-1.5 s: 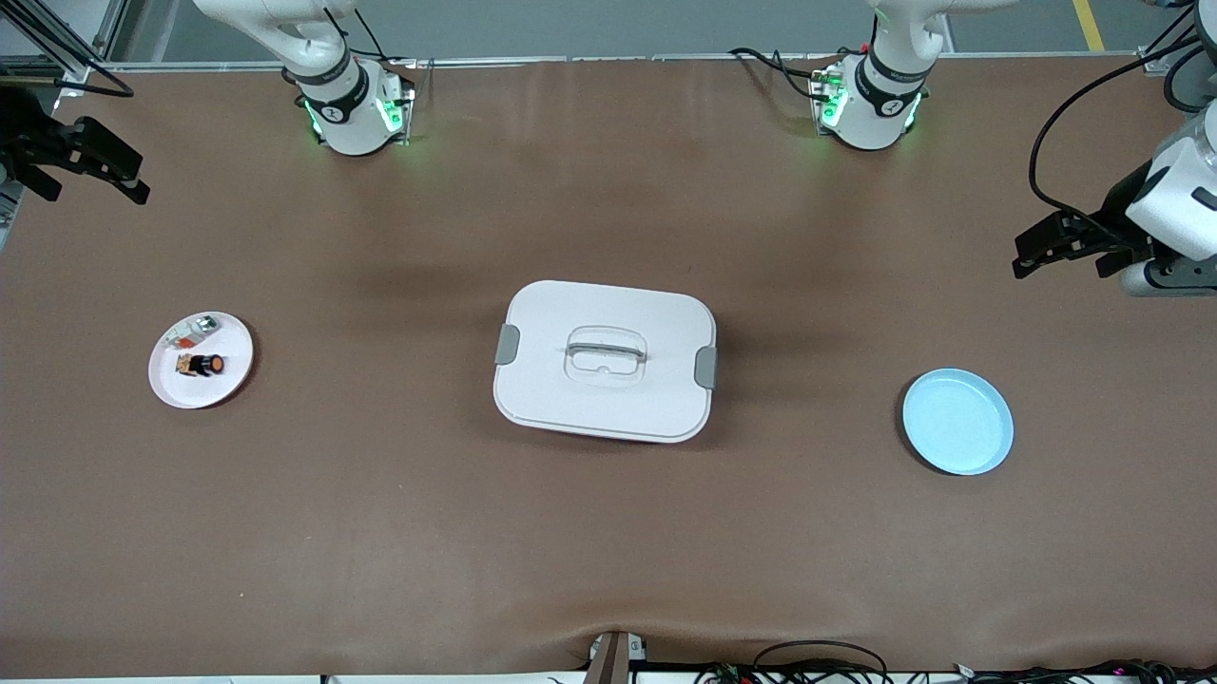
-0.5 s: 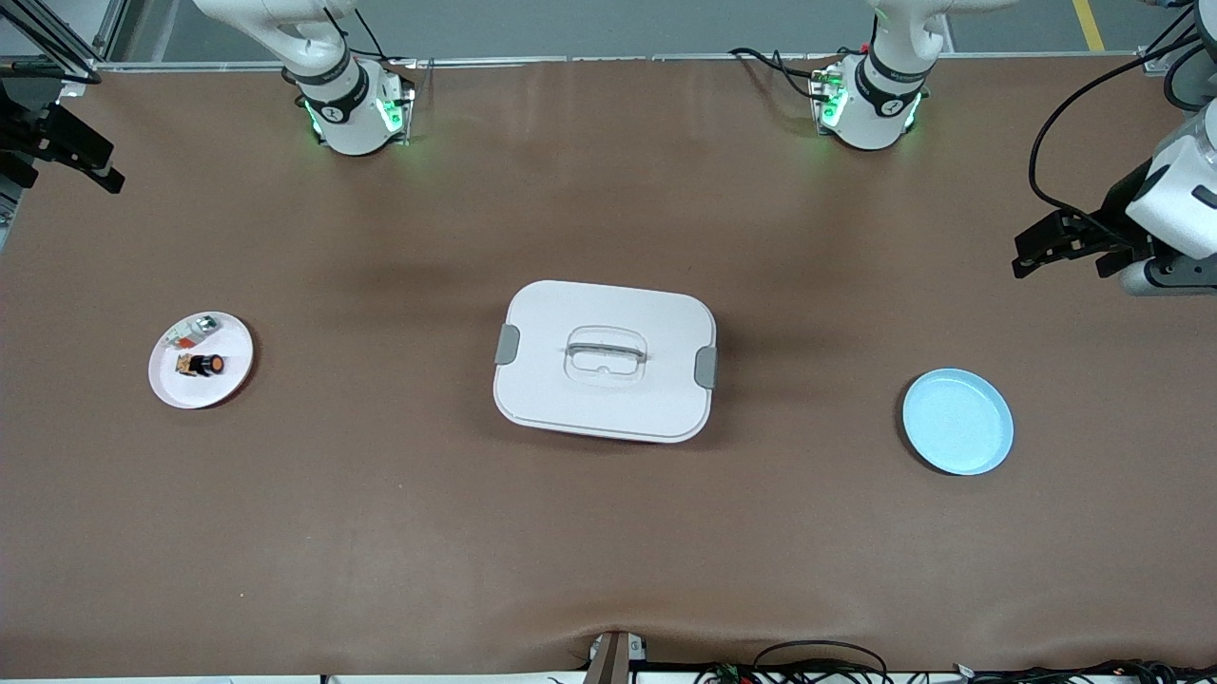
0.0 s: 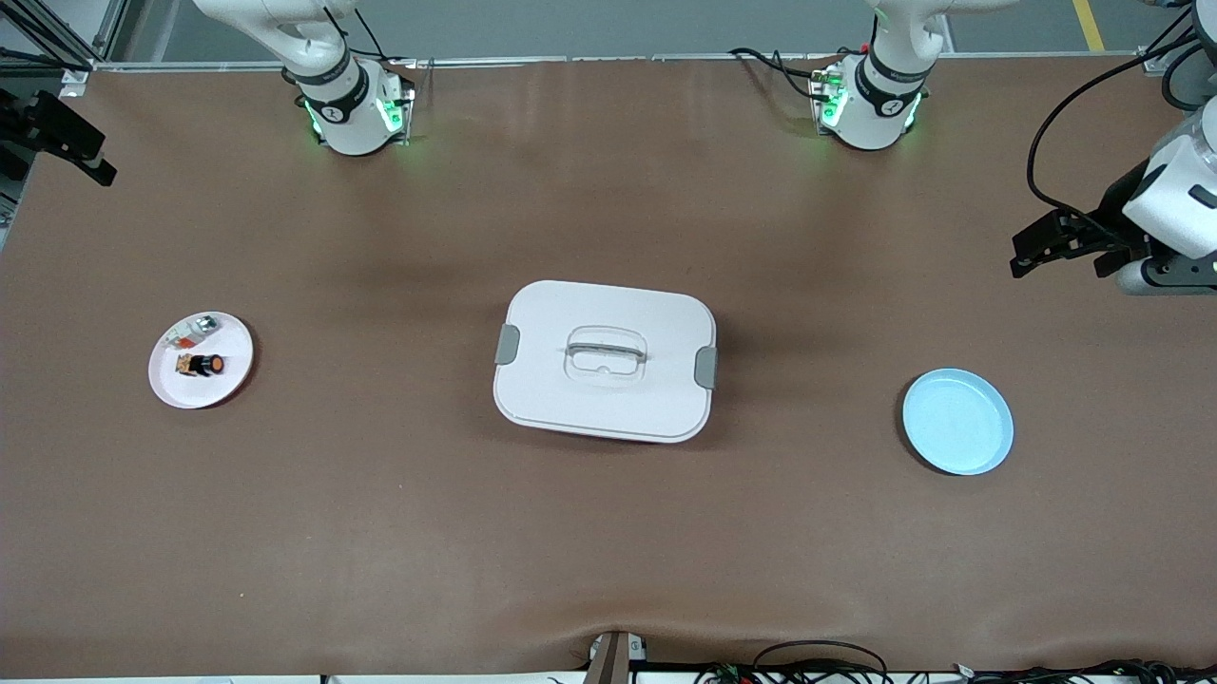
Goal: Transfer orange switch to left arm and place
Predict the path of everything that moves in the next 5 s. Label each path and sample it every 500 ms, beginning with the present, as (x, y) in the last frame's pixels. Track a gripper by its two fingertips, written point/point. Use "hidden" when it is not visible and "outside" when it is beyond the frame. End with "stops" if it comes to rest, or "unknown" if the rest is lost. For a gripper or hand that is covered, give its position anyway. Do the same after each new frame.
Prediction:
robot's right gripper: (27, 174)/(110, 179) (12, 170)/(97, 175) (22, 180)/(105, 185) (37, 212)/(116, 219) outside/(76, 218) (3, 230)/(81, 234) (9, 274)/(82, 274) (25, 306)/(92, 308) (66, 330)/(125, 335) (130, 345)/(182, 349) (152, 355)/(201, 358)

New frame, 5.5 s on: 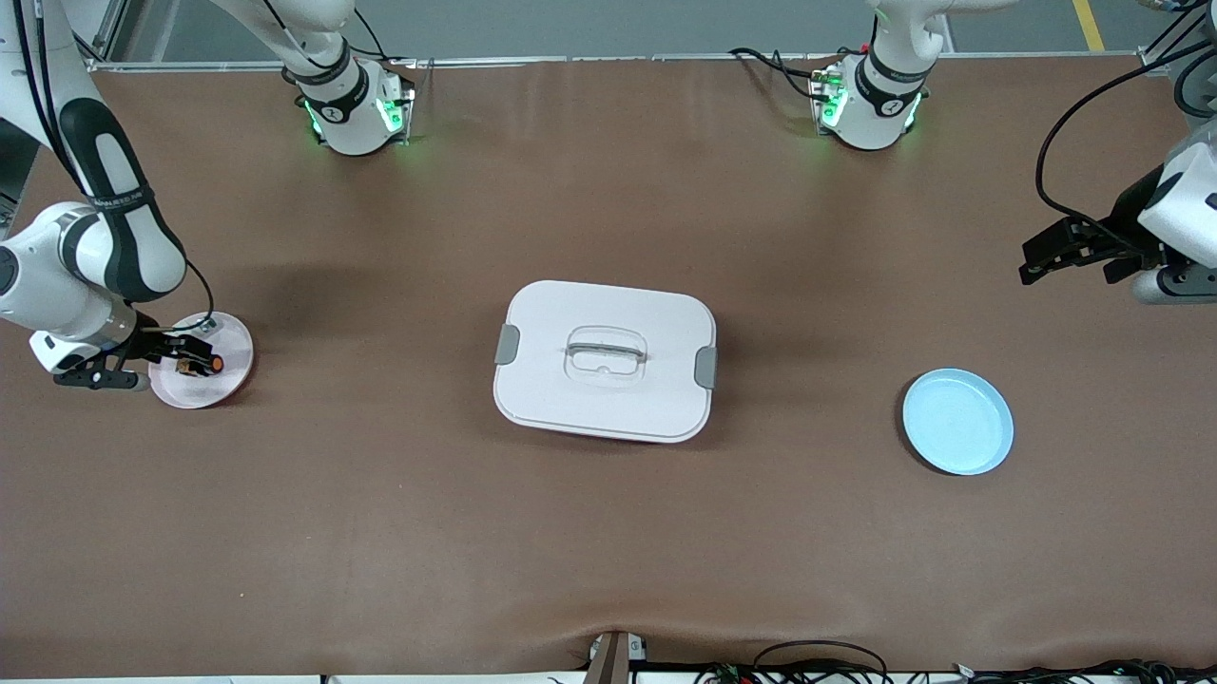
orange and black switch: (200, 365) (200, 365) (200, 365) (200, 365) (201, 363) (196, 334) (209, 305) (267, 282) (367, 254) (450, 284) (509, 318)
robot's left gripper: (1025, 278)/(1102, 277) (1026, 278)/(1103, 277) (1026, 278)/(1103, 277) (1026, 279)/(1103, 277) (1025, 279)/(1103, 277) (1003, 274)/(1076, 277) (934, 254)/(988, 268) (840, 280)/(880, 288) (737, 312)/(775, 318) (637, 328)/(680, 341) (569, 343)/(619, 365)
robot's right gripper: (157, 358)/(206, 360) (166, 363)/(214, 364) (173, 362)/(220, 363) (186, 365)/(220, 366) (186, 366)/(221, 366) (178, 331)/(212, 335) (199, 294)/(231, 309) (270, 266)/(301, 295) (369, 235)/(396, 274) (455, 262)/(477, 308) (520, 296)/(536, 345)

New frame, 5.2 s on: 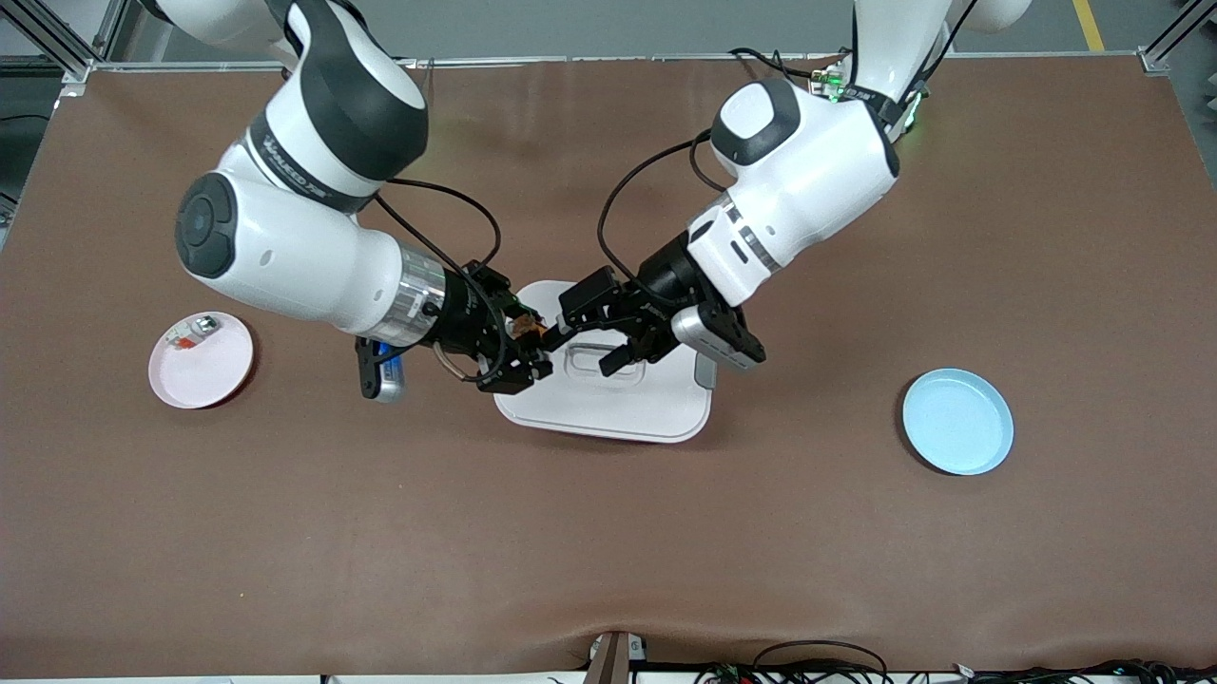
orange and black switch: (527, 336) (549, 353) (534, 366) (523, 377) (542, 379) (560, 376) (568, 378) (573, 388) (580, 403) (582, 408) (585, 414)
robot's left gripper: (548, 345)/(599, 368) (539, 363)/(592, 387) (543, 371)/(596, 396) (539, 369)/(590, 392) (546, 376)/(597, 400) (559, 392)/(611, 421) (554, 397)/(606, 425) (552, 402)/(595, 424) (553, 408)/(573, 419) stops
robot's right gripper: (535, 319)/(548, 369) (563, 338)/(572, 389) (548, 353)/(554, 406) (538, 364)/(541, 418) (551, 366)/(555, 420) (574, 360)/(579, 413) (584, 358)/(589, 411) (583, 371)/(588, 423) (576, 381)/(590, 426) (574, 382)/(591, 426) (566, 372)/(588, 424)

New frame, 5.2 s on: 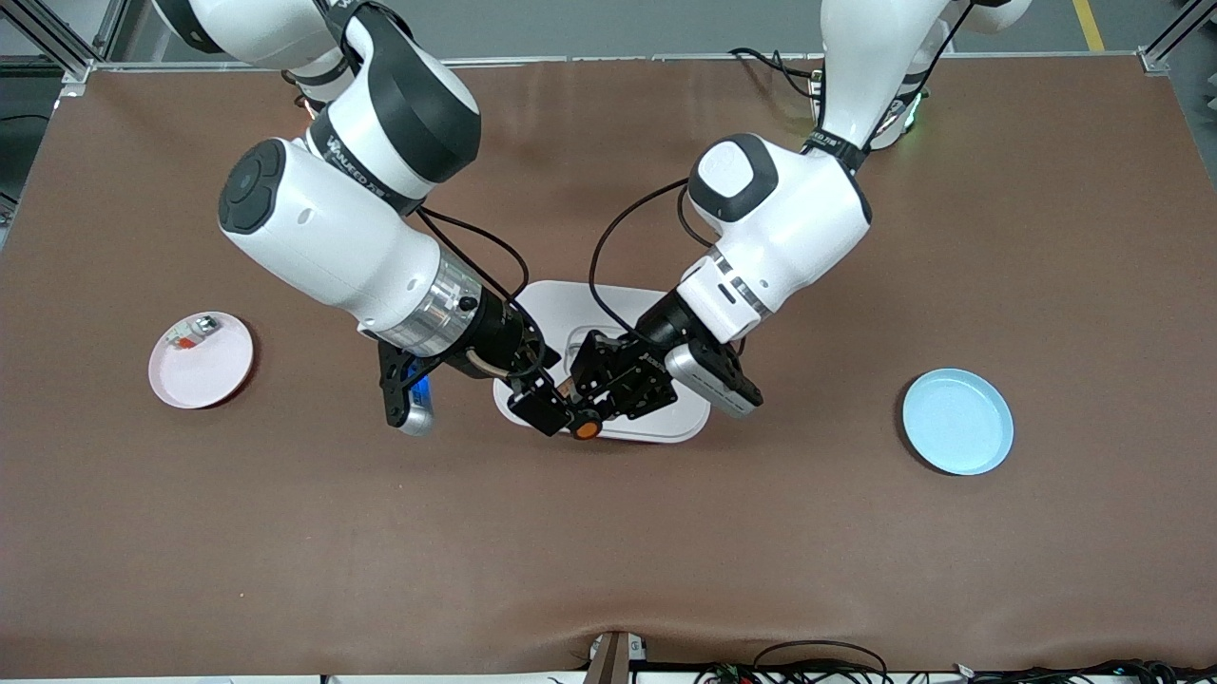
orange and black switch: (586, 416) (626, 397) (666, 378) (743, 358) (871, 331) (957, 320) (1023, 317) (1088, 315) (1073, 324) (1046, 371) (1019, 393)
robot's left gripper: (560, 415)/(579, 425) (570, 411)/(590, 422) (624, 379)/(643, 391) (722, 355)/(739, 369) (854, 327)/(874, 342) (939, 316)/(963, 328) (1012, 309)/(1040, 319) (1069, 321)/(1096, 323) (1063, 343)/(1080, 327) (1052, 390)/(1056, 368) (1014, 417)/(1016, 396)
robot's right gripper: (558, 364)/(583, 422) (486, 359)/(523, 409) (350, 345)/(403, 378) (154, 343)/(215, 355) (62, 338)/(135, 338) (44, 333)/(119, 334) (54, 339)/(127, 340) (53, 345)/(128, 345) (31, 329)/(113, 330) (25, 302)/(108, 299) (4, 266)/(82, 263)

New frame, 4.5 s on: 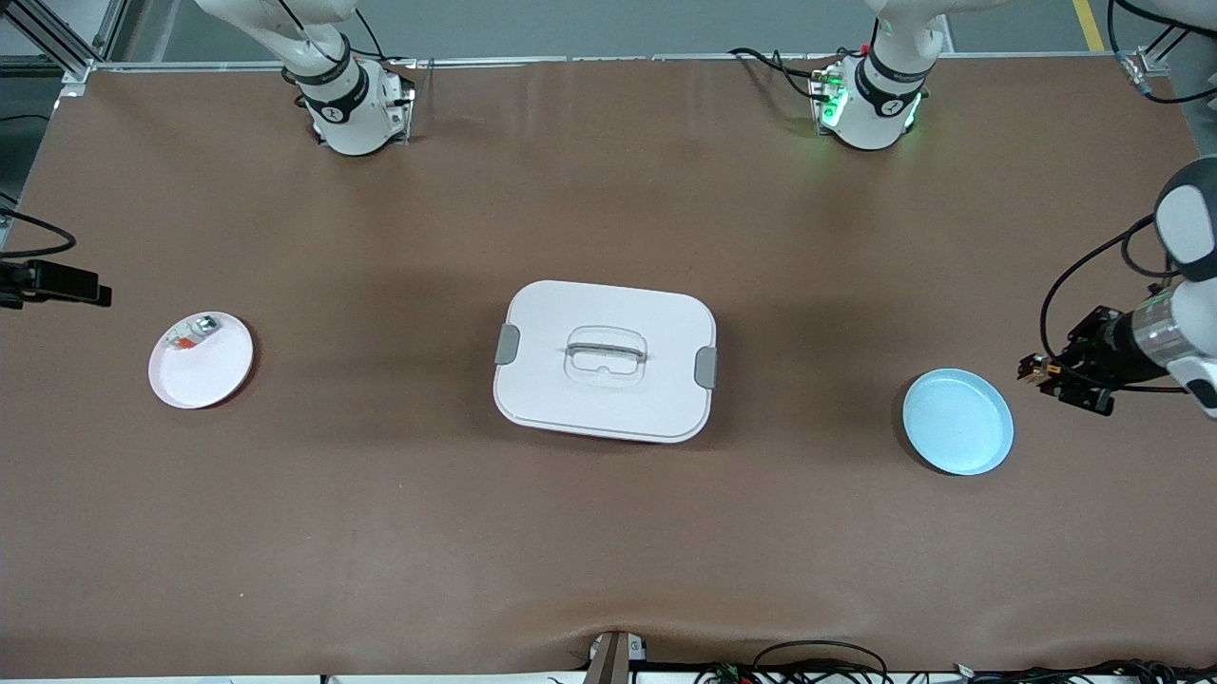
orange and black switch: (1044, 374) (1017, 395) (991, 415) (978, 416) (969, 416) stops
robot's left gripper: (1049, 391)/(1052, 369) (1012, 418)/(1014, 398) (989, 434)/(990, 415) (980, 430)/(981, 411) (971, 430)/(971, 412) (967, 430)/(968, 412) (966, 430)/(967, 412) (967, 432)/(967, 409) (967, 446)/(965, 397) (984, 447)/(981, 396) (961, 442)/(988, 402)
robot's right gripper: (25, 300)/(107, 298) (3, 263)/(81, 261) outside/(80, 215) (24, 208)/(105, 205) (41, 192)/(122, 189) (52, 188)/(132, 187) (52, 188)/(132, 187) (39, 195)/(121, 194) (37, 197)/(118, 199) stops

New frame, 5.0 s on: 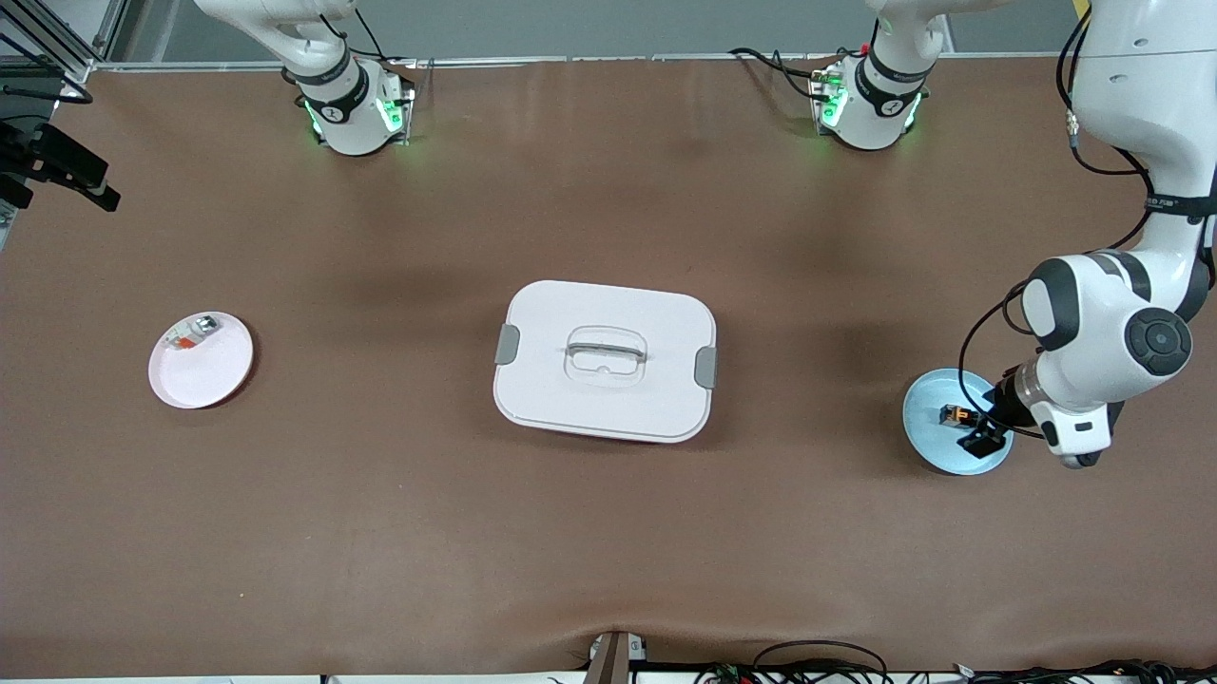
robot's left gripper: (964, 444)/(987, 402) (961, 427)/(1011, 411) (980, 409)/(1040, 402) (1033, 365)/(1101, 358) (1069, 305)/(1143, 297) (1080, 275)/(1157, 267) (1060, 290)/(1137, 284) (1062, 305)/(1138, 299) (1059, 299)/(1137, 294) (1054, 308)/(1134, 304) (1053, 312)/(1133, 308)

